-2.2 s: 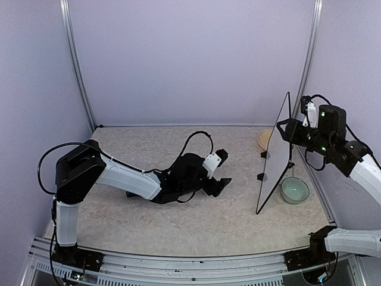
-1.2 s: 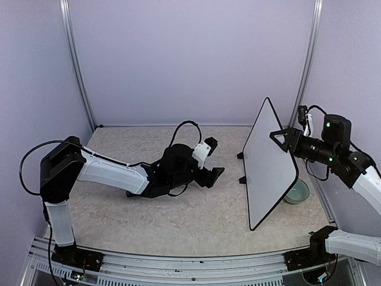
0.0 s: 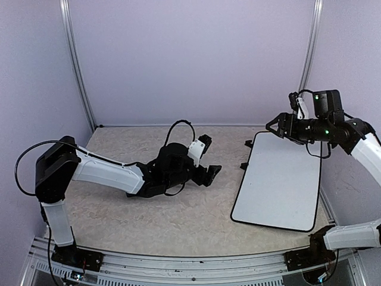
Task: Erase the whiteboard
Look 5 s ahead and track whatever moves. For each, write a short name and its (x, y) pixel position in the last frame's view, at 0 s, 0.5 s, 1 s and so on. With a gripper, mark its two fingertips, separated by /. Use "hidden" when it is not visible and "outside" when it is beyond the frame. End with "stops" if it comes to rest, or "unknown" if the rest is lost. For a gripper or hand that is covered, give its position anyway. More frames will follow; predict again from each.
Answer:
black-framed whiteboard: (281, 181) (286, 191) (286, 191) (286, 191) (286, 191) (286, 191) (286, 191) (286, 191) (285, 190) (281, 186) (267, 163)
wire easel stand with black feet: (265, 159) (287, 154) (287, 154) (287, 154) (287, 154) (287, 154) (287, 154) (287, 154) (286, 153) (280, 153) (251, 151)
robot's left gripper: (202, 156)/(220, 168) (223, 153)/(241, 163) (243, 129)/(262, 139) (251, 133)/(267, 145) (249, 137)/(265, 148) (234, 164)/(245, 170) (247, 152)/(255, 154) (249, 177)/(257, 176) (254, 185)/(254, 185) (248, 185)/(248, 184) (230, 162)/(230, 161)
robot's right gripper: (268, 126)/(281, 131) (274, 130)/(290, 135) (287, 150)/(306, 160) (299, 178)/(316, 196) (303, 194)/(316, 215) (298, 181)/(316, 198) (301, 164)/(320, 181) (306, 146)/(326, 161) (305, 139)/(327, 151) (312, 130)/(335, 142) (318, 119)/(341, 133)

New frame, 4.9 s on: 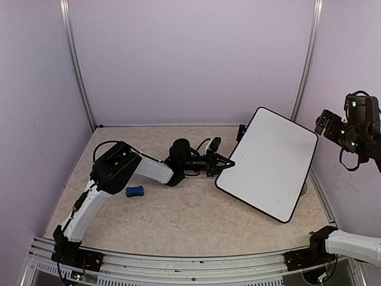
black-framed whiteboard: (268, 165) (254, 147) (258, 137) (226, 91) (196, 97) (170, 122) (151, 132) (136, 127) (126, 126) (148, 130) (175, 135)
wire easel stand with black feet: (255, 150) (222, 161) (240, 177) (253, 195) (255, 200) (255, 200) (251, 201) (225, 187) (205, 180) stops
robot's left gripper: (234, 165)/(234, 164) (217, 153)/(216, 152) (215, 146)/(215, 145) (184, 107)/(184, 106) (145, 125)/(145, 125) (133, 155)/(134, 154) (120, 147)/(120, 146) (112, 149)/(112, 148) (101, 148)/(101, 148) (112, 149)/(112, 148) (140, 165)/(140, 164)
robot's right gripper: (318, 120)/(341, 133) (310, 118)/(333, 130) (300, 117)/(324, 127) (304, 93)/(326, 100) (271, 157)/(288, 153) (246, 180)/(261, 171) (245, 182)/(250, 179) (217, 163)/(217, 162) (198, 160)/(205, 153) (206, 123)/(214, 118) (204, 119)/(205, 120)

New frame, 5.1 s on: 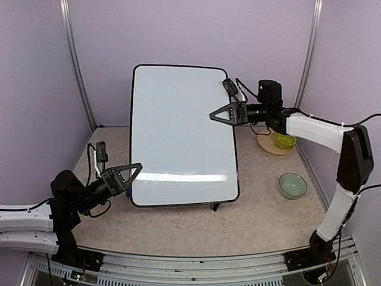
black-framed whiteboard: (183, 136) (186, 140) (209, 138) (208, 149) (198, 164) (195, 173) (191, 174) (186, 163) (182, 144) (184, 135) (188, 135)
robot's left gripper: (140, 164)/(140, 164) (127, 151)/(125, 149) (100, 141)/(106, 132) (126, 105)/(138, 111) (145, 109)/(149, 121) (155, 136)/(154, 138) (147, 141)/(147, 141) (137, 133)/(137, 133) (131, 127)/(130, 127) (125, 121)/(124, 121) (129, 124)/(128, 124)
robot's right gripper: (210, 118)/(210, 119) (215, 115)/(214, 116) (227, 120)/(228, 119) (219, 130)/(220, 128) (215, 153)/(214, 150) (214, 160)/(213, 157) (216, 160)/(216, 143) (246, 132)/(259, 115) (256, 155)/(272, 145) (259, 150)/(274, 143) (243, 156)/(254, 146)

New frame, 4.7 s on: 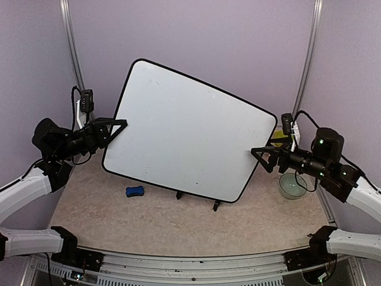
black-framed whiteboard: (185, 132) (190, 136) (202, 141) (210, 148) (211, 157) (210, 166) (211, 162) (210, 154) (219, 148) (229, 137) (253, 108)
wire easel stand with black feet: (204, 181) (204, 181) (204, 181) (204, 181) (204, 181) hidden (205, 178) hidden (232, 170) stops
robot's left gripper: (125, 120)/(125, 120) (130, 124)/(130, 124) (150, 130)/(150, 130) (161, 134)/(161, 134) (164, 140)/(166, 140) (163, 151)/(167, 150) (161, 148)/(165, 147) (163, 135)/(166, 134) (170, 128)/(174, 128) (172, 130)/(179, 130) (200, 144)/(208, 152)
robot's right gripper: (252, 151)/(266, 142) (245, 155)/(254, 145) (247, 149)/(262, 144) (250, 147)/(266, 143) (250, 153)/(265, 149) (248, 152)/(262, 147) (251, 146)/(256, 143) (249, 142)/(250, 142) (255, 138)/(255, 138) (265, 125)/(266, 125) (285, 100)/(286, 100)

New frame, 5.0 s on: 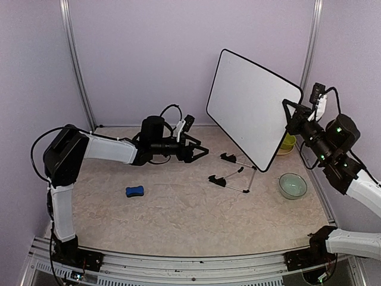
black-framed whiteboard: (253, 108) (255, 109) (256, 111) (259, 109) (262, 109) (254, 119) (238, 140) (236, 149) (237, 154) (239, 159) (236, 158)
wire easel stand with black feet: (234, 172) (232, 171) (231, 169) (227, 169) (223, 170) (221, 172) (218, 176) stops
robot's left gripper: (200, 144)/(208, 152) (222, 175)/(227, 186) (222, 177)/(226, 184) (221, 184)/(223, 186) (225, 189)/(234, 192) (205, 165)/(228, 169) (159, 166)/(183, 168) (150, 163)/(174, 163) (149, 164)/(173, 164) (147, 164)/(171, 164) (145, 162)/(169, 161)
robot's right gripper: (285, 100)/(286, 100) (291, 100)/(292, 100) (291, 102)/(292, 102) (295, 101)/(296, 101) (301, 101)/(302, 101) (294, 109)/(294, 109) (277, 129)/(277, 129) (275, 136)/(276, 136) (276, 144)/(276, 144) (280, 154)/(281, 154) (284, 153)/(289, 153)

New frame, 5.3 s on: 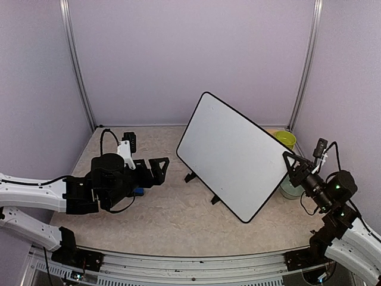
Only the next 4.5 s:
black-framed whiteboard: (233, 157) (226, 167) (220, 164) (221, 167) (221, 167) (221, 167) (221, 167) (219, 163) (217, 157) (214, 151)
wire easel stand with black feet: (215, 178) (204, 179) (202, 181) (200, 179) (200, 179) (200, 179) (200, 179) (201, 177) (202, 174) (203, 171)
robot's left gripper: (144, 161)/(167, 159) (144, 161)/(168, 160) (140, 160)/(164, 157) (143, 163)/(166, 161) (150, 166)/(171, 166) (168, 164)/(183, 171) (169, 176)/(179, 182) (172, 176)/(178, 180) (176, 179)/(178, 181) (177, 182)/(180, 183)
robot's right gripper: (284, 153)/(285, 153) (280, 155)/(281, 154) (268, 149)/(271, 148) (269, 146)/(273, 143) (268, 147)/(275, 143) (288, 127)/(296, 123) (289, 129)/(297, 125) (290, 129)/(299, 125) stops

